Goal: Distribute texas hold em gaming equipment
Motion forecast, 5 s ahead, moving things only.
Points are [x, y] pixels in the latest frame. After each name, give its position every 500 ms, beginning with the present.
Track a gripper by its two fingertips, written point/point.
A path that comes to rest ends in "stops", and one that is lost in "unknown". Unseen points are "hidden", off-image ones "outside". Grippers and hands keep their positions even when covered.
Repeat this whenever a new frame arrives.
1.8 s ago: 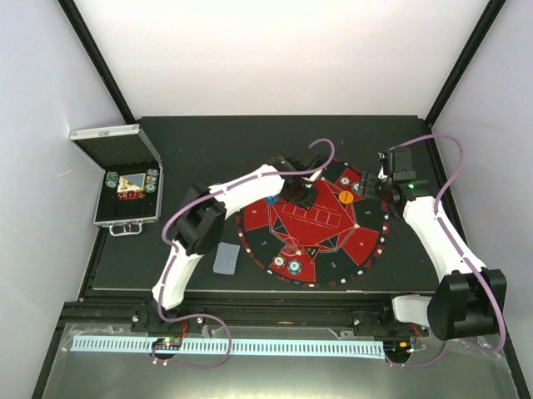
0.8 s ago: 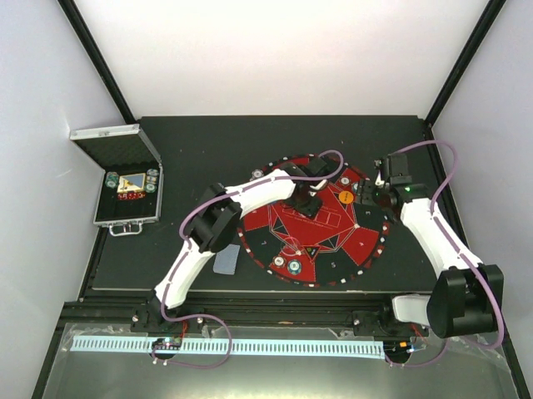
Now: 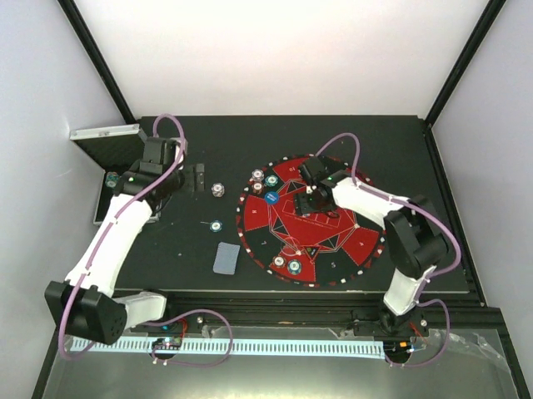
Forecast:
purple and white poker chip stack: [305, 211] hidden hidden hidden hidden hidden hidden [356, 172] stops
left gripper: [202, 190]/[202, 165] [201, 199]/[201, 175] [200, 202]/[200, 180] [199, 202]/[199, 180] [199, 202]/[199, 180] [199, 202]/[199, 180] [199, 202]/[199, 180] [199, 202]/[199, 180] [202, 203]/[203, 182] [208, 198]/[216, 185] [210, 185]/[227, 186]
right gripper: [296, 196]/[298, 215] [294, 202]/[301, 216] [295, 205]/[302, 216] [297, 206]/[303, 215] [317, 198]/[325, 205] [344, 183]/[354, 188] [353, 170]/[364, 173] [349, 169]/[362, 172] [348, 165]/[365, 170] [351, 159]/[362, 172] [356, 159]/[352, 180]

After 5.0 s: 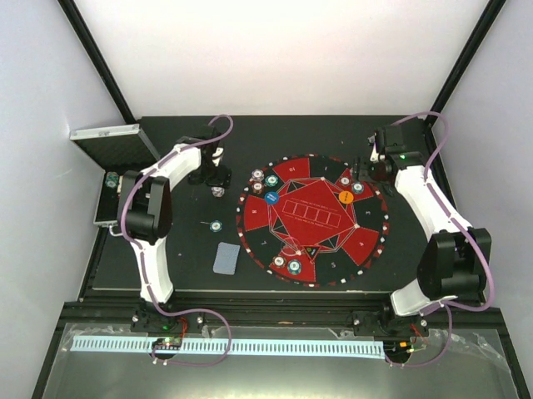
left gripper: [210, 185]/[227, 186] [210, 187]/[227, 188] [210, 189]/[226, 190] [211, 190]/[224, 190] [212, 190]/[224, 190] [212, 194]/[224, 195] [235, 220]/[245, 223] [267, 251]/[277, 254] [288, 263]/[299, 260] [305, 272]/[314, 265] [307, 273]/[316, 266]
right gripper: [356, 159]/[352, 180] [355, 159]/[352, 180] [355, 159]/[351, 180] [355, 159]/[351, 180] [355, 158]/[352, 178] [356, 157]/[353, 178] [356, 161]/[353, 182] [359, 164]/[355, 186] [367, 162]/[361, 184] [372, 160]/[366, 182] [372, 160]/[366, 182]

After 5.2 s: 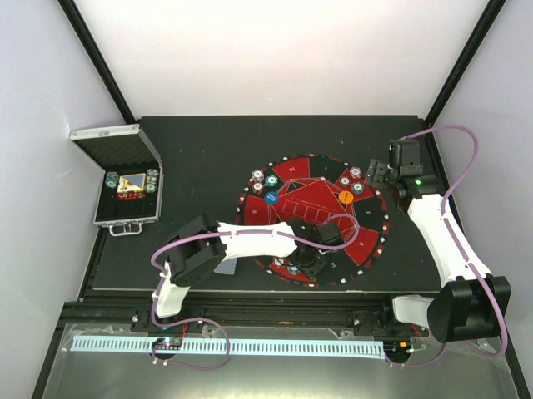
left gripper: [307, 273]/[316, 266] [307, 276]/[316, 268] [307, 276]/[316, 268] [307, 277]/[317, 268] [307, 278]/[320, 267] [310, 280]/[328, 265] [284, 266]/[299, 255] [222, 250]/[238, 249] [217, 252]/[239, 252] [211, 255]/[240, 257] [211, 257]/[240, 260]
right gripper: [371, 160]/[366, 182] [371, 160]/[365, 183] [371, 160]/[365, 183] [371, 160]/[365, 183] [371, 160]/[365, 183] [371, 160]/[365, 183] [370, 161]/[365, 184] [368, 164]/[363, 187] [364, 166]/[359, 190] stops

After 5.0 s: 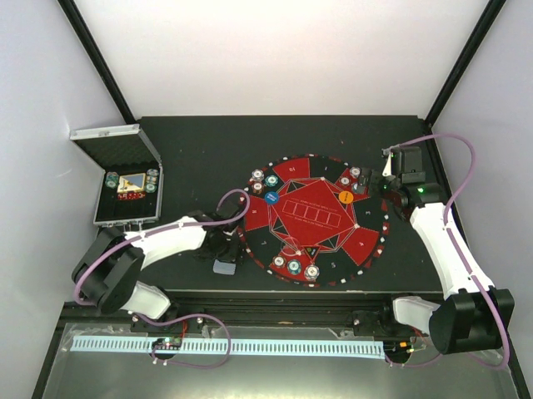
deck of blue-backed cards: [226, 259] [226, 259] [227, 260] [226, 261] [235, 255] [250, 260] [260, 266] stops
left gripper: [211, 257]/[240, 260] [213, 257]/[238, 260] [216, 258]/[240, 262] [214, 258]/[239, 263] [224, 251]/[246, 259] [240, 254]/[259, 265] [251, 258]/[268, 271] stops
right gripper: [361, 168]/[356, 193] [361, 168]/[356, 193] [361, 168]/[356, 193] [361, 168]/[356, 193] [338, 191]/[337, 204] [308, 217]/[307, 227] [286, 238]/[287, 246] [278, 250]/[281, 256] stops

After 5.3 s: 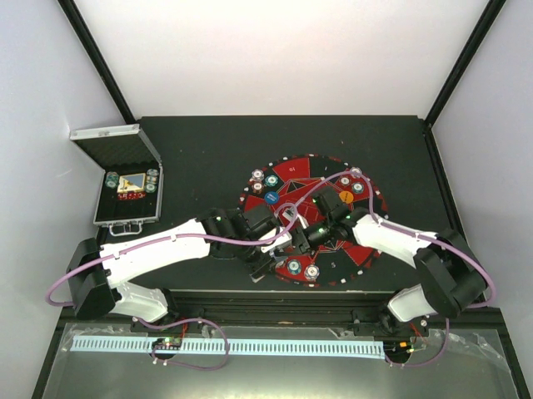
deck of blue-backed cards: [262, 265] [262, 265] [259, 265] [245, 248] [229, 230] [225, 229] [225, 230] [225, 230] [226, 231] [236, 239] [255, 256]
blue-backed playing card: [272, 255] [275, 254] [280, 251] [298, 229] [302, 210] [267, 197] [259, 201] [259, 205] stops
left gripper: [254, 258]/[271, 271] [253, 258]/[270, 271] [251, 258]/[267, 271] [236, 241]/[254, 253] [219, 225]/[239, 235] [215, 224]/[235, 234] [215, 225]/[235, 235] [215, 225]/[235, 235] [216, 226]/[236, 236] [226, 232]/[245, 244] [247, 248]/[264, 262]
right gripper: [281, 251]/[282, 254] [283, 249]/[285, 251] [289, 244]/[290, 246] [305, 224]/[305, 226] [308, 206]/[308, 209] [272, 194]/[272, 196] [263, 198]/[263, 200] [264, 201]/[264, 204] [270, 199]/[270, 205] [280, 203]/[281, 213] [282, 227]/[284, 234]

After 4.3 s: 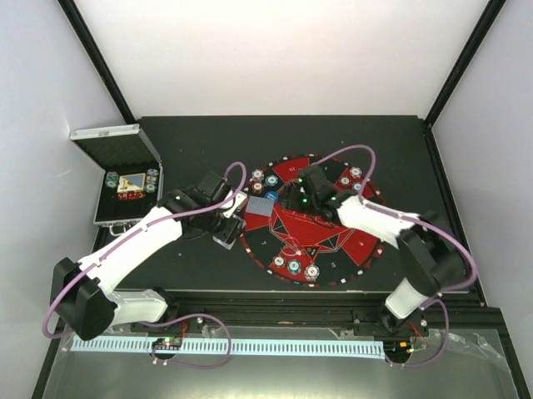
deck of blue-backed cards: [229, 233] [249, 250] [258, 261] [261, 267] [262, 268] [261, 268] [260, 267] [260, 266] [259, 265] [257, 260] [253, 253]
blue-backed playing card: hidden hidden hidden hidden hidden hidden hidden [269, 259] [272, 255] [283, 245] [304, 220]
left gripper: [219, 227]/[239, 238] [240, 243]/[257, 256] [250, 253]/[267, 267] [253, 259]/[270, 273] [254, 261]/[270, 275] [253, 261]/[270, 275] [252, 259]/[269, 273] [252, 259]/[268, 273] [251, 258]/[268, 272] [248, 253]/[265, 267] [245, 246]/[261, 260]
right gripper: [280, 195]/[281, 205] [282, 219]/[283, 227] [279, 237]/[282, 244] [274, 252]/[277, 258] [271, 257]/[274, 262] [271, 258]/[273, 261] [273, 256]/[275, 259] [276, 254]/[278, 256] [280, 250]/[282, 253] [292, 239]/[293, 242] [310, 215]/[311, 218]

